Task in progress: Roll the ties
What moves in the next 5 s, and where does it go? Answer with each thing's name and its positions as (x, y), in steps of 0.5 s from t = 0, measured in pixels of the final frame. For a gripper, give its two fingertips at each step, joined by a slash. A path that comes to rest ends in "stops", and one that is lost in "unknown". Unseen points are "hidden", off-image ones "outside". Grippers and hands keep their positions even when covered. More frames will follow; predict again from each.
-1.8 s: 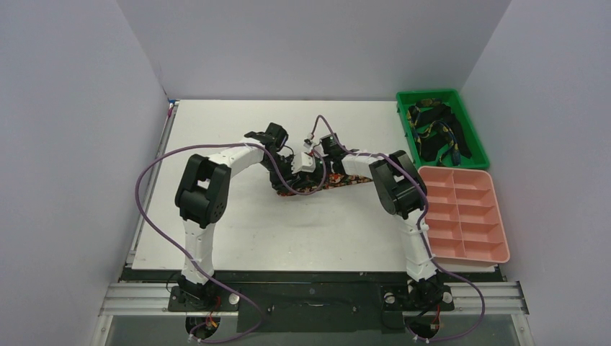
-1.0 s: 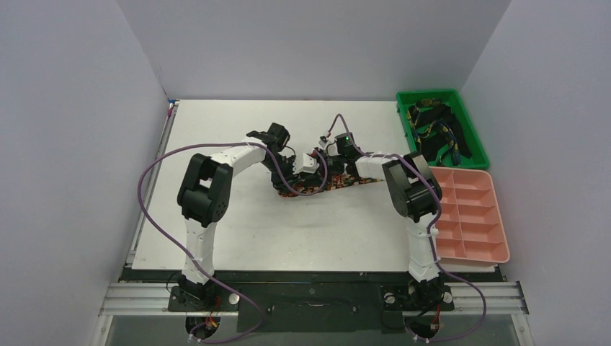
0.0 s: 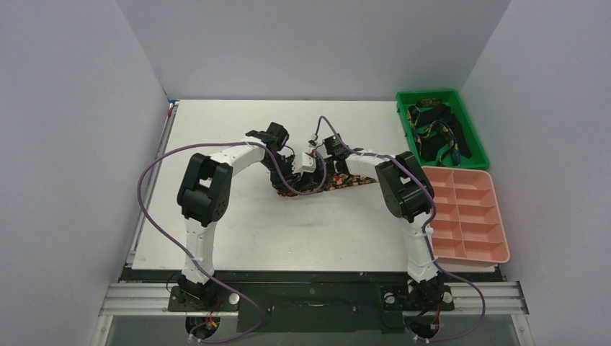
dark floral tie: (331, 183) (331, 183) (331, 183) (332, 183) (334, 183) (336, 182) (339, 182) (346, 182) (353, 183) (358, 183) (359, 189)
robot's left gripper: (290, 187)/(290, 192) (290, 187)/(290, 192) (290, 187)/(290, 192) (290, 187)/(290, 192) (290, 184)/(290, 197) (284, 183)/(285, 196) (287, 187)/(288, 193) (299, 184)/(300, 190) (308, 183)/(312, 192) (307, 176)/(314, 188) (304, 191)/(310, 205)
robot's right gripper: (296, 190)/(296, 190) (292, 185)/(297, 190) (286, 180)/(291, 186) (288, 185)/(288, 185) (292, 186)/(292, 186) (298, 186)/(298, 186) (299, 187)/(299, 187) (308, 187)/(308, 187) (316, 189)/(316, 189) (322, 190)/(322, 190) (322, 198)/(322, 198)

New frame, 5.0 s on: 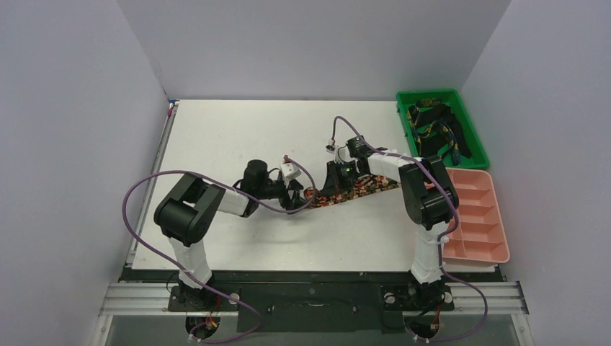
dark floral tie: (359, 189) (354, 191) (352, 192) (354, 192) (364, 190) (370, 190) (370, 190) (372, 189) (372, 189) (374, 189) (370, 194)
robot's left gripper: (305, 190)/(311, 205) (306, 198)/(310, 208) (305, 201)/(308, 207) (313, 198)/(315, 204) (321, 198)/(323, 203) (325, 199)/(327, 204) (326, 199)/(327, 204) (325, 197)/(328, 206) (315, 198)/(321, 217) (328, 197)/(334, 212) (325, 197)/(331, 215)
robot's right gripper: (321, 198)/(321, 198) (312, 201)/(312, 201) (312, 202)/(312, 202) (311, 202)/(311, 202) (322, 198)/(326, 198) (328, 202)/(333, 205) (329, 196)/(334, 199) (330, 198)/(330, 198) (337, 202)/(337, 202) (335, 202)/(335, 202) (331, 207)/(331, 207)

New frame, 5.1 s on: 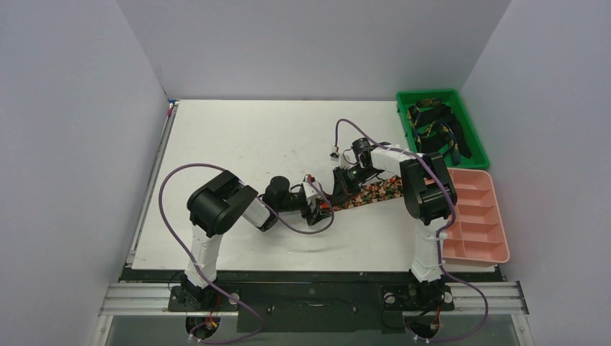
robot's left gripper: (326, 197)/(331, 215) (327, 202)/(330, 215) (322, 206)/(324, 211) (318, 203)/(321, 208) (314, 199)/(322, 215) (312, 199)/(321, 218) (326, 195)/(334, 215) (330, 207)/(332, 212) (323, 204)/(326, 209) (324, 204)/(326, 209) (315, 199)/(323, 216)
robot's right gripper: (331, 207)/(331, 207) (329, 210)/(329, 210) (324, 208)/(327, 209) (322, 197)/(329, 200) (328, 201)/(328, 201) (334, 202)/(334, 202) (332, 204)/(332, 204) (329, 209)/(330, 209) (326, 197)/(335, 201) (323, 200)/(324, 201) (341, 203)/(341, 203)

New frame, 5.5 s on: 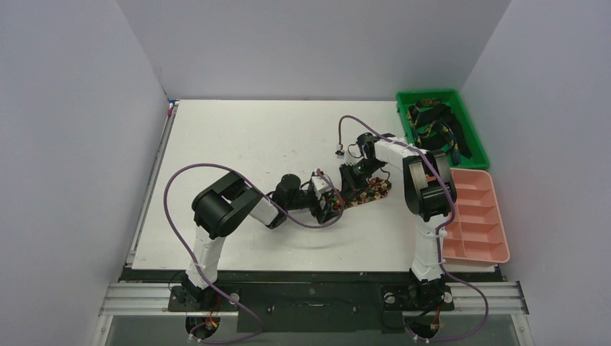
dark floral tie: (360, 195) (347, 200) stops
robot's left gripper: (333, 195)/(341, 213) (323, 203)/(325, 210) (323, 203)/(325, 210) (322, 200)/(326, 213) (323, 201)/(327, 216) (324, 200)/(328, 219) (333, 204)/(334, 211) (331, 204)/(332, 211) (330, 202)/(332, 213) (330, 199)/(334, 216) (335, 201)/(338, 207)
robot's right gripper: (340, 204)/(340, 204) (326, 202)/(333, 203) (320, 196)/(328, 198) (334, 209)/(334, 209) (337, 210)/(337, 210) (338, 212)/(338, 212) (336, 210)/(336, 210) (326, 197)/(335, 200) (331, 202)/(331, 202) (340, 204)/(340, 204) (338, 203)/(341, 203)

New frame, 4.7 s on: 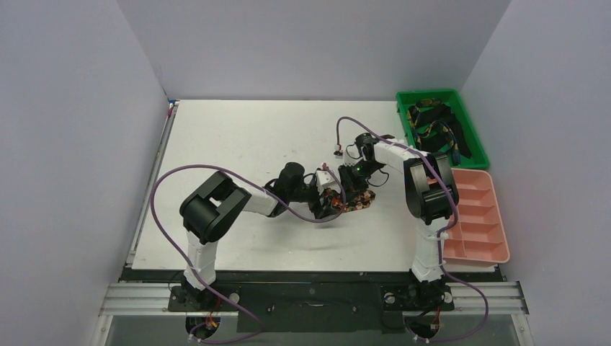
robot's right gripper: (340, 205)/(340, 205) (337, 199)/(345, 200) (333, 200)/(334, 200) (346, 202)/(346, 202) (345, 205)/(345, 205) (342, 209)/(342, 209) (345, 201)/(354, 204) (342, 204)/(342, 204) (346, 205)/(346, 205) (349, 200)/(361, 204) (345, 193)/(356, 200)

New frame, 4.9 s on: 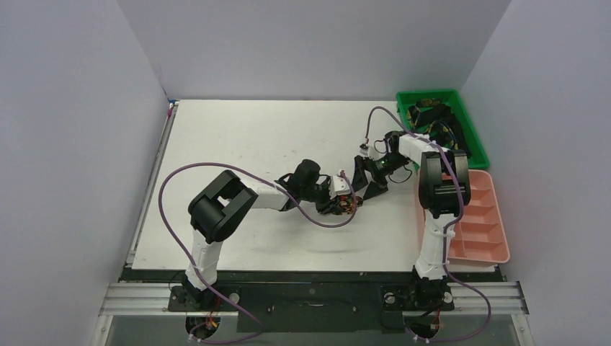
dark floral tie: (346, 204) (344, 204) (341, 204) (337, 209) (339, 208) (383, 170) (445, 160) (451, 175) (442, 174) (437, 176) (435, 177)
robot's left gripper: (341, 203)/(342, 210) (341, 203)/(342, 210) (339, 200)/(341, 214) (337, 200)/(342, 223) (337, 203)/(340, 225) (314, 183)/(319, 206) (305, 182)/(312, 206) (296, 183)/(306, 205) (293, 177)/(304, 200) (290, 175)/(301, 197) (285, 175)/(297, 197)
robot's right gripper: (349, 194)/(361, 200) (341, 198)/(349, 204) (344, 200)/(345, 201) (340, 204)/(341, 204) (342, 204)/(343, 204) (388, 167)/(389, 167) (455, 165)/(457, 165) (452, 172)/(454, 172) (442, 168)/(444, 168) (440, 173)/(442, 173) (436, 178)/(437, 178)

